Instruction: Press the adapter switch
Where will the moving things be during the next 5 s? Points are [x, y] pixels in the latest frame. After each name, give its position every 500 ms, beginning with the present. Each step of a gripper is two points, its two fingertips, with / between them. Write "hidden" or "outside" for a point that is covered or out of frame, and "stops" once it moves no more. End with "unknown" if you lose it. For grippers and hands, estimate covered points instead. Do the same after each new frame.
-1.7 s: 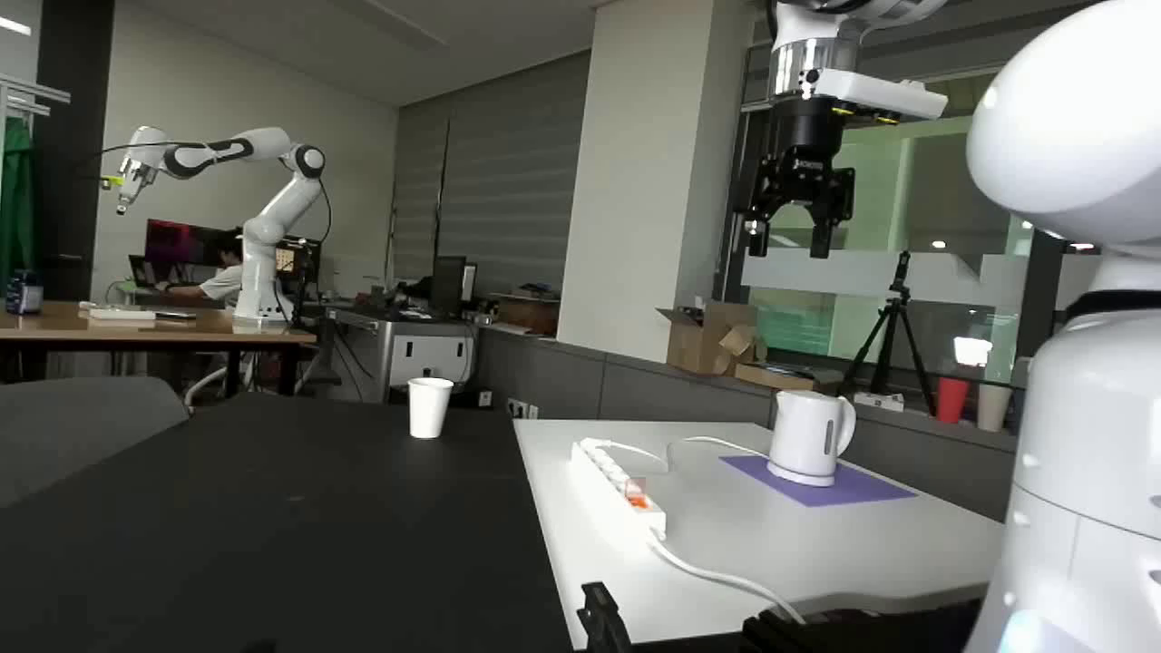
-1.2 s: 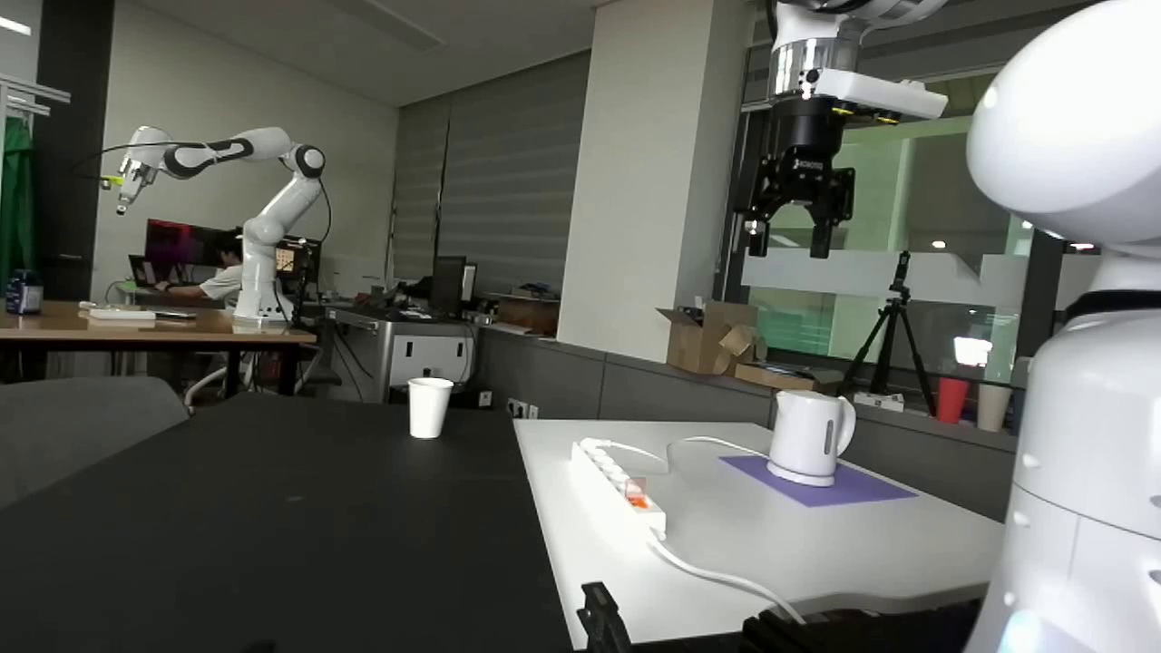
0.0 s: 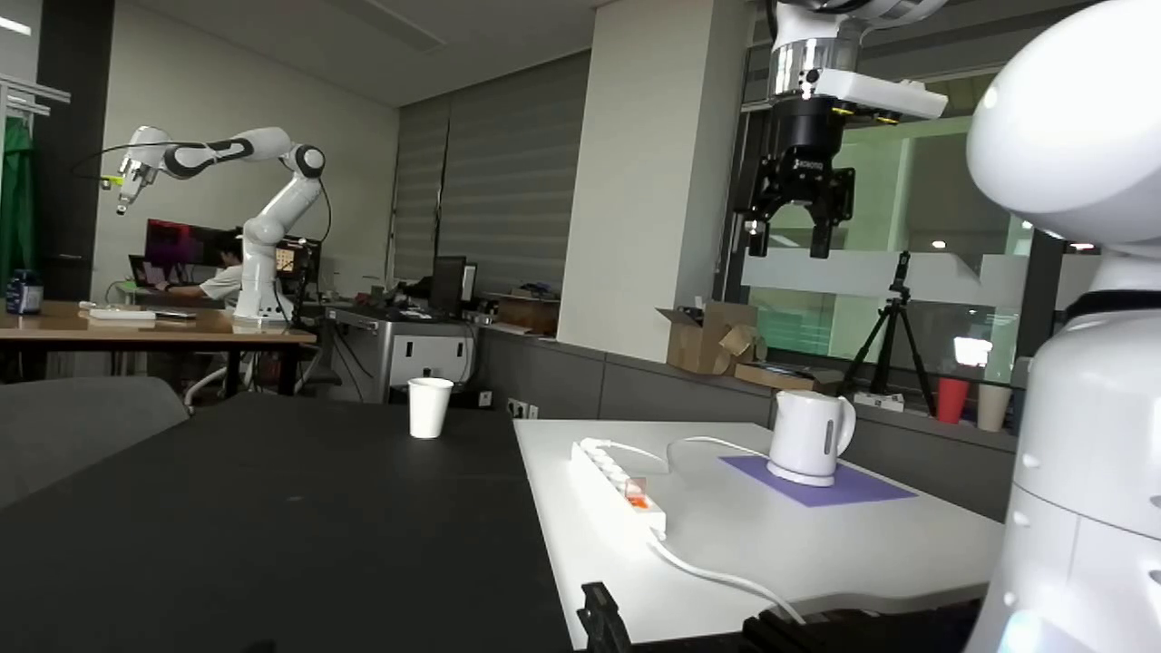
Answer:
gripper: [813, 258]/[758, 256] [780, 274]/[731, 277] [737, 325]/[705, 330] [694, 370]/[685, 371] [662, 399]/[661, 399] [661, 400]/[661, 400] [660, 402]/[660, 402] [653, 422]/[653, 422] [653, 445]/[653, 445] [653, 463]/[653, 463] [650, 469]/[650, 469]

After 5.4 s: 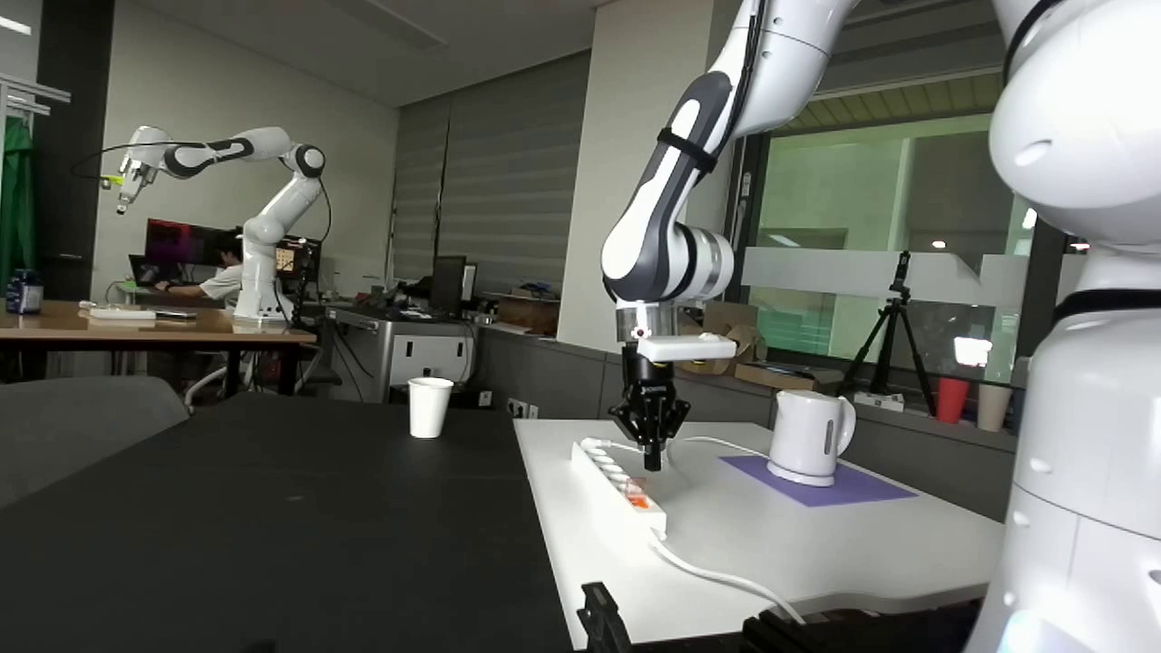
gripper: [650, 469]/[650, 469] [650, 471]/[649, 471] [644, 482]/[644, 482] [637, 493]/[636, 493] [639, 498]/[639, 498] [640, 499]/[639, 499] [639, 497]/[638, 497] [642, 499]/[642, 499] [643, 499]/[642, 499] [634, 479]/[634, 479] [638, 453]/[637, 453]

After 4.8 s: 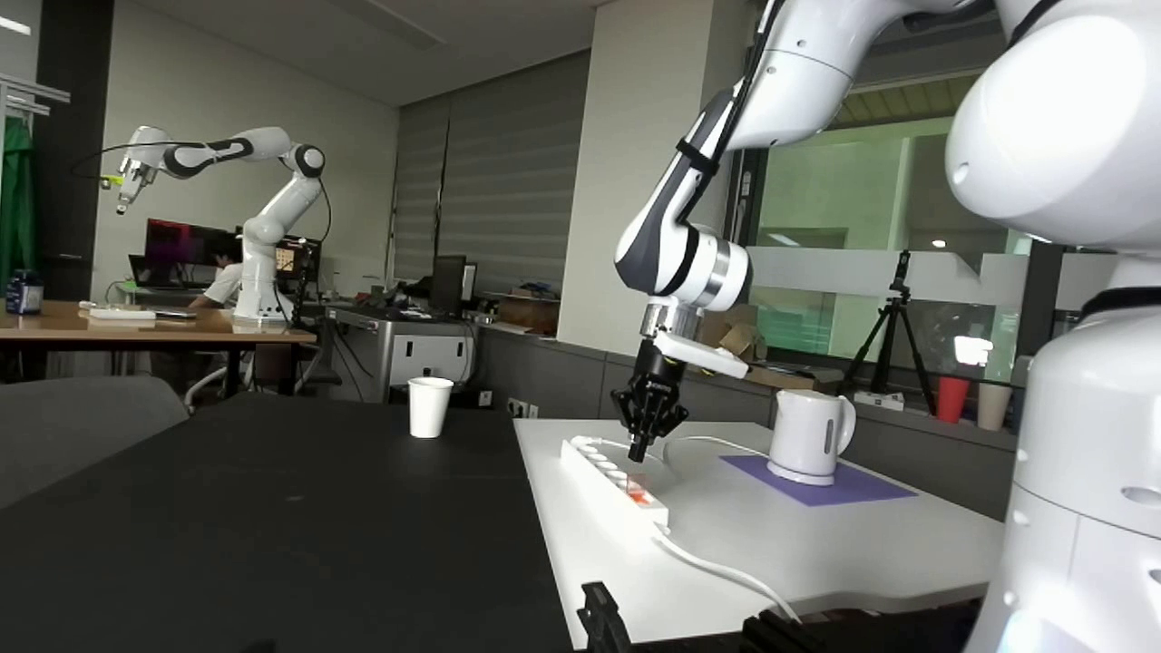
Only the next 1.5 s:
gripper: [634, 460]/[634, 460] [651, 451]/[648, 451] [689, 449]/[661, 449] [710, 444]/[663, 446]

